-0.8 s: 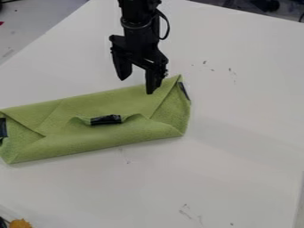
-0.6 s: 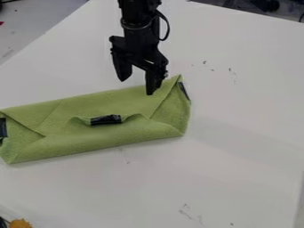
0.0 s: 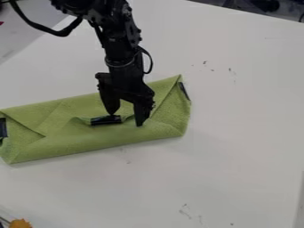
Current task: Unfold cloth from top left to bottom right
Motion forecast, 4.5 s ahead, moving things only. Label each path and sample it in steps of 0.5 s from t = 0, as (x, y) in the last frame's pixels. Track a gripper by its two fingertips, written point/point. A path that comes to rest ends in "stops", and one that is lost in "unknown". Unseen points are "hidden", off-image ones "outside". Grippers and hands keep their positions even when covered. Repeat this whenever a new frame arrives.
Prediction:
green cloth: (96, 121) (96, 121) (96, 121) (96, 121) (99, 121) (96, 122) (96, 133) (100, 161) (101, 168) (101, 169)
black robot gripper: (112, 114)/(139, 126) (114, 115)/(133, 123) (114, 117)/(136, 126) (113, 118)/(138, 128) (118, 119)/(131, 125) (118, 123)/(126, 126) (121, 148)/(127, 149) (130, 206)/(137, 207) (123, 217)/(150, 220) (114, 217)/(162, 222)

